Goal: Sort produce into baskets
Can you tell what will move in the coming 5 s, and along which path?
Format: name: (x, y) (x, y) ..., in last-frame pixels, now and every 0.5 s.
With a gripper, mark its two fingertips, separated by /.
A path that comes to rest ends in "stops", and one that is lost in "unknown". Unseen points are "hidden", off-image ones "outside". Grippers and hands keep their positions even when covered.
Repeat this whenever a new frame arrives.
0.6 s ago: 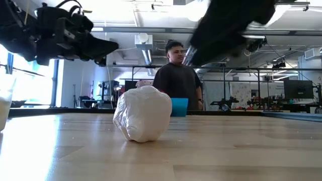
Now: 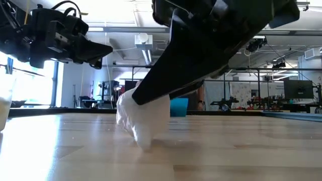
white garlic bulb: (143, 116) (217, 79) (291, 42) hidden hidden hidden hidden hidden hidden hidden hidden
robot's left gripper: (112, 49)/(112, 49) (110, 48)/(110, 48) (110, 47)/(110, 47) (110, 47)/(110, 47) (111, 49)/(111, 49) (111, 54)/(111, 54) (111, 54)/(111, 54) (108, 47)/(108, 47) (102, 42)/(102, 42) (97, 40)/(97, 40) (92, 35)/(92, 35)
robot's right gripper: (142, 97)/(145, 104) (143, 102)/(145, 106) (244, 40)/(244, 49) outside outside outside outside (268, 81)/(268, 81) (206, 79)/(206, 79) (215, 73)/(215, 73) (229, 66)/(229, 66)

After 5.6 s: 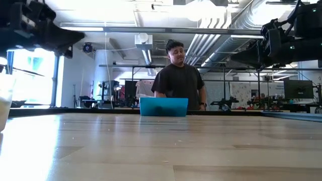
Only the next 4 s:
robot's left gripper: (84, 34)/(84, 34) (82, 41)/(82, 41) (84, 44)/(84, 44) (85, 48)/(85, 48) (86, 55)/(86, 55) stops
robot's right gripper: (230, 58)/(230, 58) (234, 48)/(234, 48) (245, 52)/(245, 52) (246, 63)/(246, 63) stops

